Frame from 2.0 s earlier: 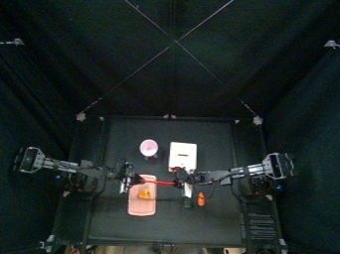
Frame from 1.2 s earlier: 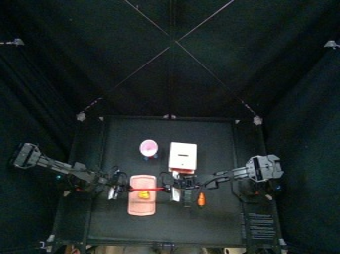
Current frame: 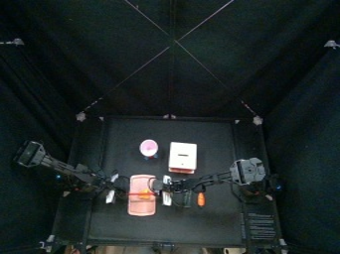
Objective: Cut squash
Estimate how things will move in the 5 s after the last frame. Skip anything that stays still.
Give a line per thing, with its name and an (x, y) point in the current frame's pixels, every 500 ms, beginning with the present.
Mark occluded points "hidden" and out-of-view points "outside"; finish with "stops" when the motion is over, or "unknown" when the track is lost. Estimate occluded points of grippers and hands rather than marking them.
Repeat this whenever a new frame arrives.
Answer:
robot's left gripper: (126, 196) (125, 195) (125, 194) (125, 194) (125, 194) (125, 194) (122, 200) (124, 203) (127, 199) (122, 198) (123, 202)
robot's right gripper: (155, 192) (153, 192) (152, 191) (152, 190) (151, 189) (151, 188) (150, 192) (152, 197) (156, 196) (155, 196) (154, 199)

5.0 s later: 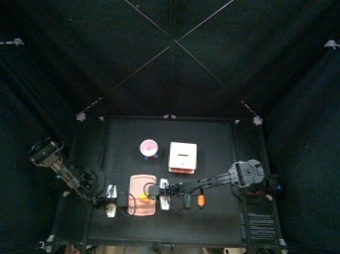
robot's left gripper: (123, 202) (123, 204) (123, 204) (123, 203) (124, 201) (126, 198) stops

